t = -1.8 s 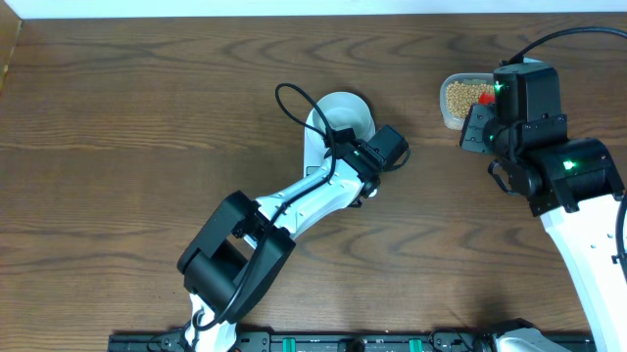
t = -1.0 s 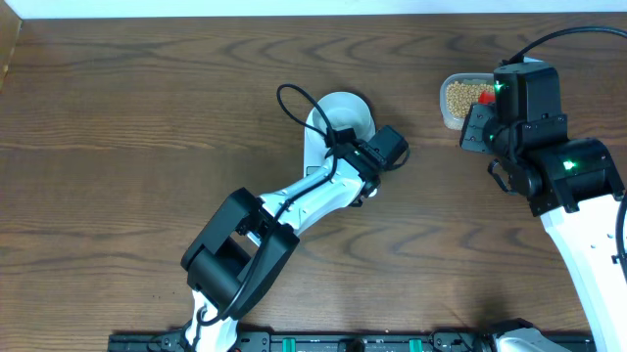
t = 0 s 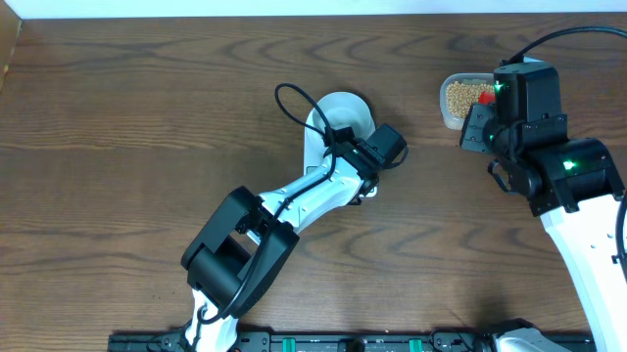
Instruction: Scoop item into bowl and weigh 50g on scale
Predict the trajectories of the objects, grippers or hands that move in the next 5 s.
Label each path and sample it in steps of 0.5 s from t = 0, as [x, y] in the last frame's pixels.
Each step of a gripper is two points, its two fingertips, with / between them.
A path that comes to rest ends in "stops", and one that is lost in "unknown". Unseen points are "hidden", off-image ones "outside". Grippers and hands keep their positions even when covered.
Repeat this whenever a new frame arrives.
red measuring scoop: [493, 105] [493, 105] [493, 105] [493, 106] [493, 108] [493, 109] [495, 108] [498, 107] [501, 107] [530, 107] [545, 103]
robot's left gripper: [343, 175]/[345, 175] [343, 176]/[345, 175] [344, 176]/[345, 176] [347, 177]/[348, 177] [347, 177]/[348, 177] [346, 178]/[348, 177] [345, 178]/[346, 178] [332, 177]/[334, 177] [288, 172]/[289, 172] [190, 157]/[192, 157] [182, 156]/[184, 156]
robot's right gripper: [485, 116]/[485, 116] [485, 116]/[485, 116] [485, 116]/[485, 116] [485, 118]/[485, 118] [486, 120]/[486, 120] [486, 120]/[486, 120] [486, 120]/[486, 120] [486, 120]/[486, 120] [491, 119]/[491, 119] [521, 115]/[521, 115] [533, 116]/[533, 116]

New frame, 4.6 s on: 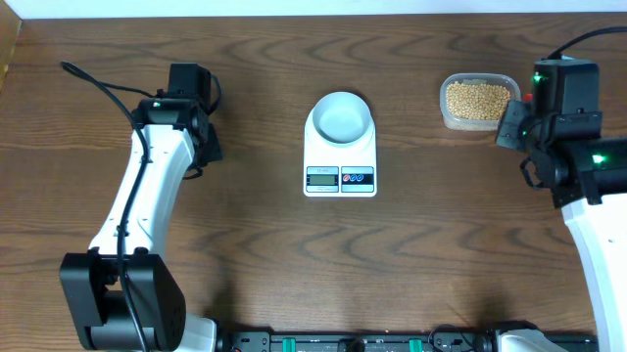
red measuring scoop: [537, 107] [548, 103] [594, 83] [573, 77] [539, 81] [534, 82] stops
robot's left gripper: [187, 157]/[188, 157] [182, 156]/[184, 156] [182, 144]/[184, 144] [226, 135]/[227, 134] [306, 172]/[307, 172] [319, 160]/[320, 160] [324, 165]/[325, 164] [337, 173]/[338, 172] [337, 176]/[339, 176] [347, 177]/[349, 177] [347, 178]/[348, 177]
robot's right gripper: [526, 116]/[526, 116] [540, 112]/[540, 112] [585, 92]/[585, 92] [572, 77]/[572, 77] [536, 91]/[536, 91] stops

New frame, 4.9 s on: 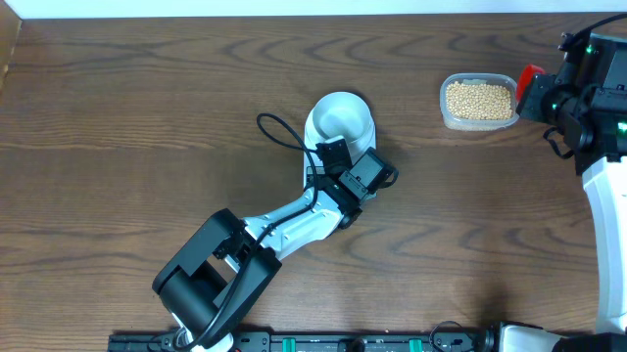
red measuring scoop: [533, 85] [533, 85] [533, 85] [533, 85] [533, 85] [534, 83] [538, 81] [548, 65] [556, 51] [557, 47] [546, 50]
robot's left gripper: [347, 178]/[348, 177] [347, 178]/[348, 178] [345, 178]/[346, 177] [345, 177]/[346, 177] [344, 177]/[346, 177] [338, 178]/[340, 178] [331, 177]/[333, 177] [311, 177]/[313, 176] [251, 167]/[253, 166] [282, 169]/[284, 169] [334, 174]/[336, 175]
robot's right gripper: [535, 87]/[535, 87] [535, 87]/[535, 87] [535, 87]/[535, 87] [535, 87]/[535, 87] [535, 88]/[535, 88] [535, 86]/[535, 86] [540, 84]/[540, 84] [547, 74]/[547, 74] [563, 52]/[563, 52] [555, 53]/[555, 53] [543, 52]/[543, 52]

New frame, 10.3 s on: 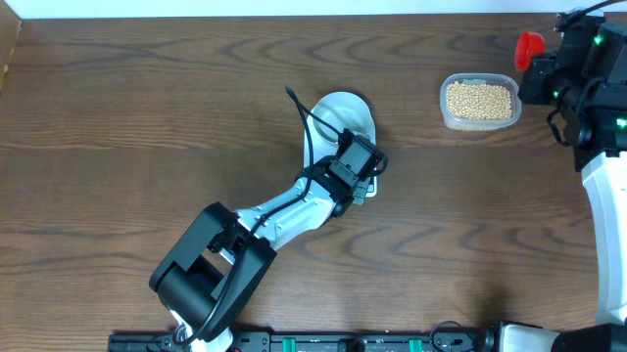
red measuring scoop: [532, 57] [532, 57] [532, 57] [532, 57] [532, 57] [532, 58] [534, 58] [539, 54] [548, 48] [575, 41] [590, 39]
robot's left gripper: [345, 174]/[347, 175] [344, 175]/[346, 176] [344, 176]/[346, 176] [345, 176]/[346, 176] [347, 177]/[348, 178] [347, 177]/[348, 178] [338, 169]/[340, 170] [321, 165]/[322, 166] [287, 157]/[288, 157] [221, 140]/[223, 140] [222, 133]/[224, 133]
robot's right gripper: [535, 60]/[535, 60] [535, 60]/[535, 60] [535, 60]/[535, 60] [535, 60]/[535, 60] [534, 61]/[534, 61] [534, 61]/[534, 61] [535, 61]/[535, 61] [540, 60]/[540, 60] [546, 55]/[546, 55] [576, 43]/[576, 43] [593, 45]/[593, 45]

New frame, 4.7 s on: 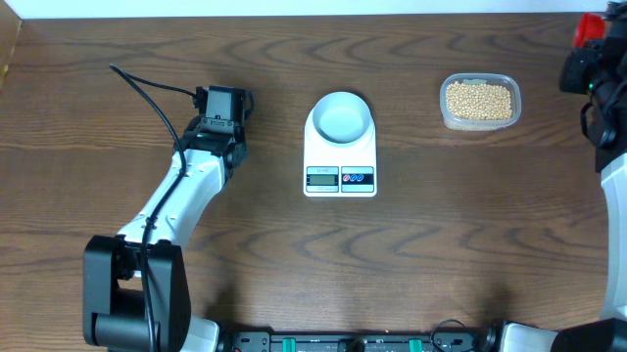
red measuring scoop: [590, 38] [591, 39] [581, 52] [576, 59] [575, 61] stops
robot's left gripper: [210, 138]/[212, 137] [251, 134]/[252, 134] [327, 150]/[329, 150] [339, 158]/[340, 158] [339, 161]/[340, 161] [345, 173]/[346, 173] stops
robot's right gripper: [591, 44]/[591, 44] [592, 45]/[592, 45] [582, 57]/[582, 57] [579, 63]/[579, 63] stops

